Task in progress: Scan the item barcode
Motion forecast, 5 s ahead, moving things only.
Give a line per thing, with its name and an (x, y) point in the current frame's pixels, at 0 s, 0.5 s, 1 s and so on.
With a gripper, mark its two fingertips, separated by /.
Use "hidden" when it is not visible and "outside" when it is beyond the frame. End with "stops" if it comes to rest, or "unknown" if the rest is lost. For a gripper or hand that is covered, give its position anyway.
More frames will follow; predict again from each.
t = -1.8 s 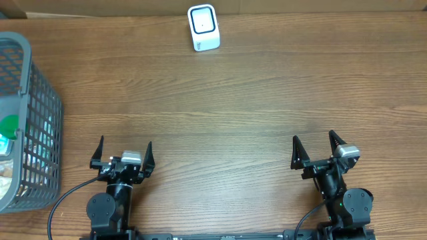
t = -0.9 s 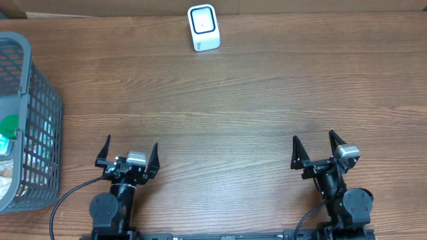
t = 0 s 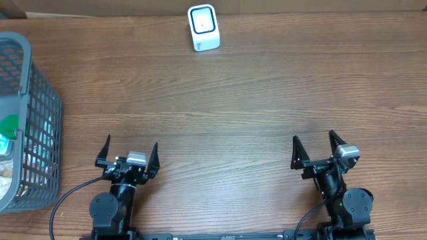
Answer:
robot's left gripper: (113, 137)/(150, 144) (113, 137)/(150, 144) (113, 137)/(150, 144) (113, 137)/(150, 144) (114, 138)/(151, 143) (114, 129)/(154, 138) (125, 100)/(161, 106) (56, 96)/(97, 80) (16, 111)/(43, 77) outside/(21, 85) outside

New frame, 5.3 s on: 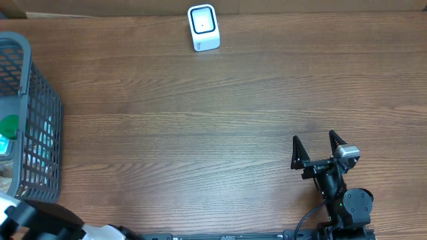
teal wipes packet: (40, 144) (40, 144) (40, 144) (41, 145) (26, 132) (0, 109) (131, 83) (194, 111) (203, 119) (213, 120) (213, 120)
robot's left gripper: outside (2, 160)/(16, 132) (17, 155)/(31, 131) (38, 157)/(48, 141) (35, 145)/(35, 144) outside (116, 97)/(116, 97) (190, 113)/(190, 113) (197, 120)/(197, 120) (193, 121)/(219, 113) (89, 84)/(122, 64)

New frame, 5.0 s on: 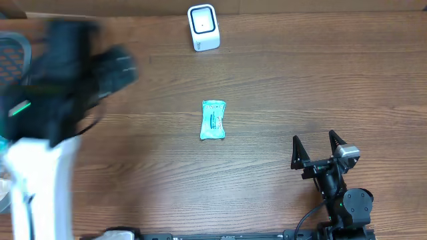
jar with green lid: hidden (13, 127) (13, 127) (13, 127) (13, 127) (13, 127) hidden hidden (115, 53) (189, 101) (190, 107)
robot's left gripper: (89, 84)/(122, 64) outside outside/(2, 118) (1, 143)/(27, 119) (1, 135)/(25, 117) (6, 132)/(20, 122) (1, 130)/(15, 119) outside (129, 56)/(145, 52) (182, 89)/(197, 91) (182, 98)/(196, 98)

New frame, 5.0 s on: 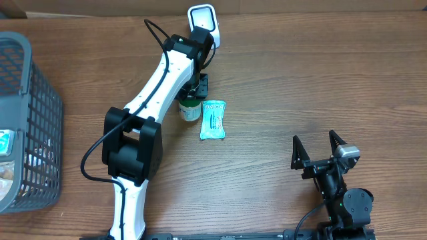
beige and brown snack pouch: (15, 169) (15, 169) (15, 169) (15, 169) (15, 169) (15, 169) (15, 169) (15, 169) (15, 169) (28, 135) (50, 79)
robot's left gripper: (182, 98)/(196, 98) (179, 102)/(196, 103) (172, 91)/(193, 91) (6, 86)/(45, 53) outside (8, 192)/(21, 157) (19, 180)/(33, 148) (23, 179)/(37, 149) (27, 169)/(33, 156) (18, 154)/(24, 142) outside

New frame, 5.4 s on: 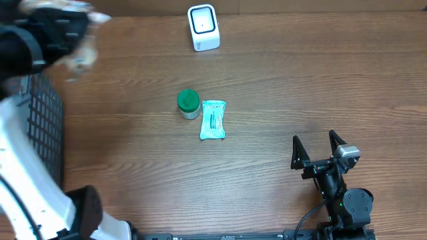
beige and brown snack pouch: (68, 33) (218, 65) (235, 91) (238, 99) stops
small teal tissue pack: hidden (3, 143) (3, 143) (3, 143) hidden hidden (3, 143) (3, 143) (3, 143) hidden (16, 48)
robot's left gripper: (80, 30)/(88, 24) (229, 73)/(239, 76) (241, 102)/(251, 109) (228, 90)/(255, 109) (50, 40)/(98, 20) outside outside outside/(8, 138) outside/(9, 136) (7, 149)/(7, 149) outside

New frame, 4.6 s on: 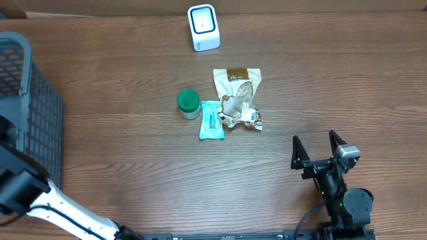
small teal tissue pack: hidden (16, 48) (151, 98) (163, 107) (170, 105) stops
robot's left gripper: (1, 145)/(1, 145) (21, 50)/(21, 50) (152, 95)/(153, 95) (166, 105)/(166, 105) (148, 104)/(180, 95) (36, 79)/(72, 54) outside outside outside outside outside

